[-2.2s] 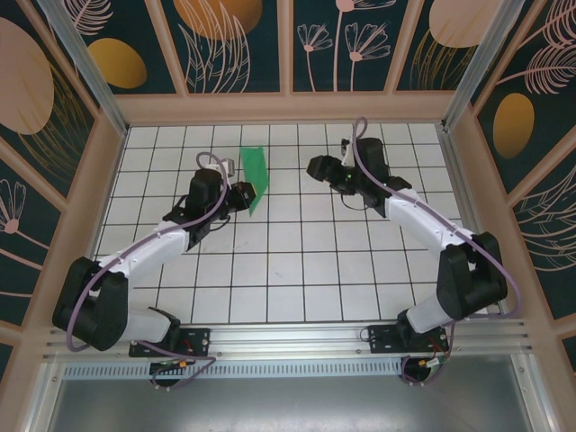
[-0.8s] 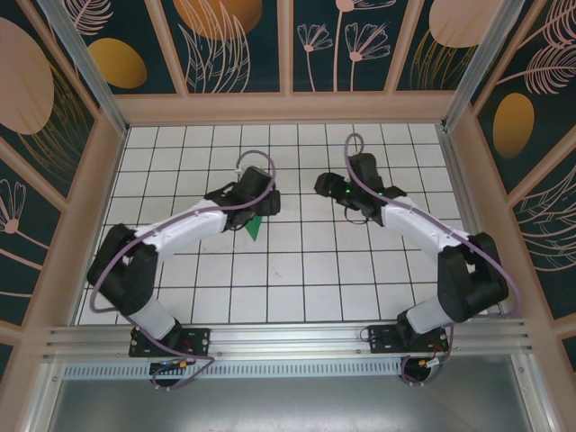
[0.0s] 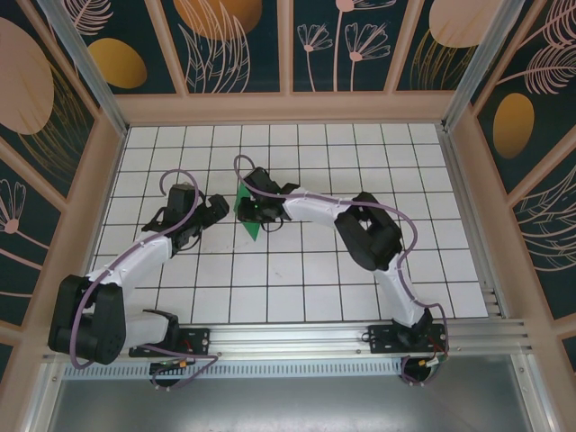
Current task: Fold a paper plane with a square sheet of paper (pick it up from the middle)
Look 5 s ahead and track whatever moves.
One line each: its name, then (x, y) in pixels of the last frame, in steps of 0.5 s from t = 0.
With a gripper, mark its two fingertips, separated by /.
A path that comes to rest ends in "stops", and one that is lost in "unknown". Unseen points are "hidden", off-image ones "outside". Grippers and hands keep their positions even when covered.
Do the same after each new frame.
green folded paper: (250, 205) (256, 212) (263, 217) (270, 222) (270, 222) (271, 222) (271, 222) (272, 222) (273, 222) stops
robot's left gripper: (196, 221)/(221, 205) (202, 218)/(226, 202) (211, 220)/(233, 205) (217, 223)/(238, 208) (220, 225)/(240, 210) (238, 235)/(257, 222) (254, 239)/(269, 226) (261, 234)/(275, 222) (269, 228)/(278, 220) (273, 223)/(280, 217) (273, 224)/(280, 217)
robot's right gripper: (243, 215)/(249, 216) (257, 224)/(263, 222) (273, 228)/(281, 225) (275, 220)/(279, 220) (279, 227)/(283, 227) (284, 230)/(289, 230) stops

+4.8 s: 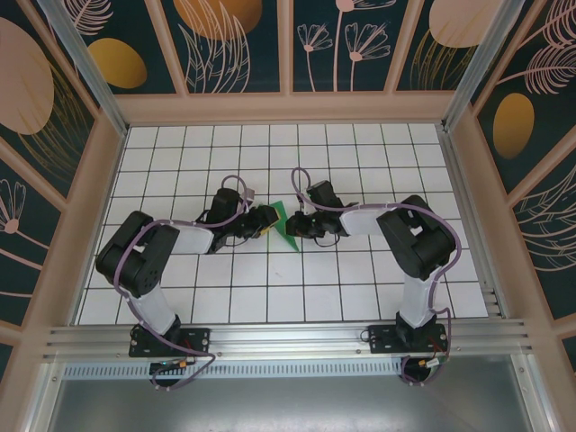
robot's left gripper: (273, 224)/(280, 218) (274, 227)/(282, 219) (278, 227)/(284, 221) (282, 222)/(288, 216) (282, 221)/(288, 214) (282, 221)/(289, 214) (283, 220)/(289, 214) (281, 218)/(287, 213) (248, 207)/(263, 198) (238, 189)/(260, 198) (258, 200)/(273, 212)

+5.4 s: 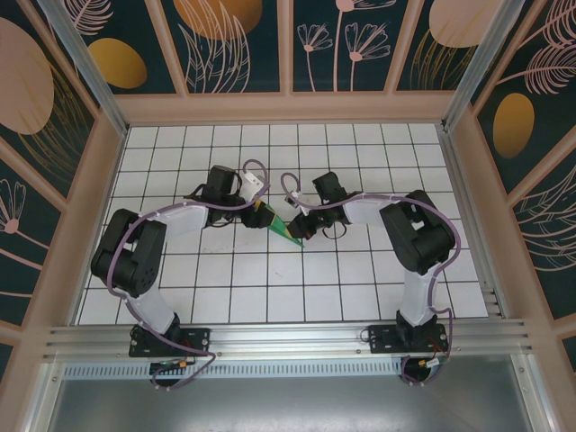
robot's left gripper: (264, 206)/(274, 216) (265, 204)/(275, 213) (266, 211)/(273, 219) (270, 211)/(276, 221) (270, 215)/(273, 221) (271, 217)/(272, 219) (271, 218)/(272, 218) (271, 217)/(271, 217) (271, 214)/(271, 214) (268, 209)/(271, 214) (245, 182)/(259, 188)

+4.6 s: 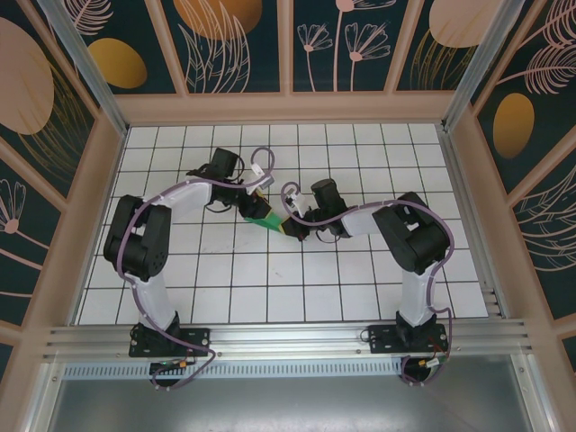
robot's left gripper: (266, 203)/(271, 211) (240, 183)/(255, 186) (236, 202)/(247, 198) (254, 217)/(260, 215) (258, 220)/(262, 218) (261, 224)/(263, 223) (260, 227)/(262, 226) (261, 230)/(262, 229) (261, 225)/(263, 224) stops
robot's right gripper: (280, 227)/(280, 227) (275, 232)/(275, 231) (271, 238)/(271, 237) (270, 236)/(270, 236) stops

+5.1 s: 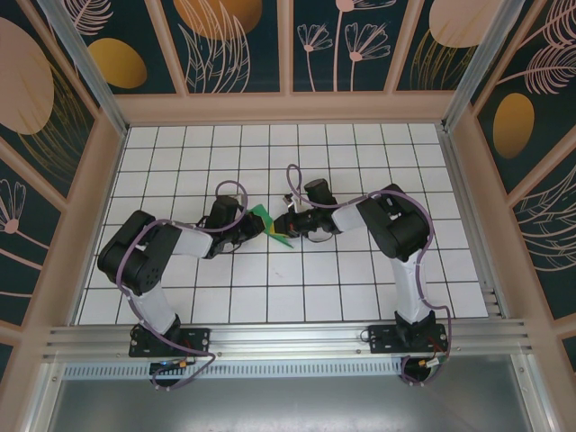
robot's left gripper: (262, 225)/(263, 225) (262, 225)/(263, 225) (262, 225)/(263, 225) (262, 225)/(263, 225) (261, 225)/(262, 225) (261, 225)/(262, 224) (262, 223)/(263, 222) (262, 221)/(263, 221) (259, 211)/(264, 208) (264, 224)/(267, 222) (270, 228)/(273, 227)
robot's right gripper: (271, 232)/(272, 232) (274, 232)/(277, 233) (280, 236)/(281, 237) (283, 240)/(285, 241) (286, 242)/(286, 242) (285, 239)/(289, 238) (285, 239)/(290, 237) (290, 239)/(290, 239) stops

